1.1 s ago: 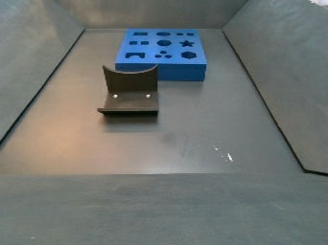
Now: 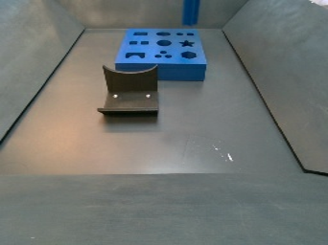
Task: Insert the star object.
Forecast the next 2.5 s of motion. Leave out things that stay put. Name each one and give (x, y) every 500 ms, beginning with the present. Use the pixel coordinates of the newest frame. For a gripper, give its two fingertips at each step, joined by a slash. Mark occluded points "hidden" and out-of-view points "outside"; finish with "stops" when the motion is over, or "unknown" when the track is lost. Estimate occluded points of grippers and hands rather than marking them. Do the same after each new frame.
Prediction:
blue star-shaped peg: (192, 3) (194, 16) (191, 25) stops
robot gripper: outside (185, 10)/(204, 10) (182, 19)/(201, 19) stops

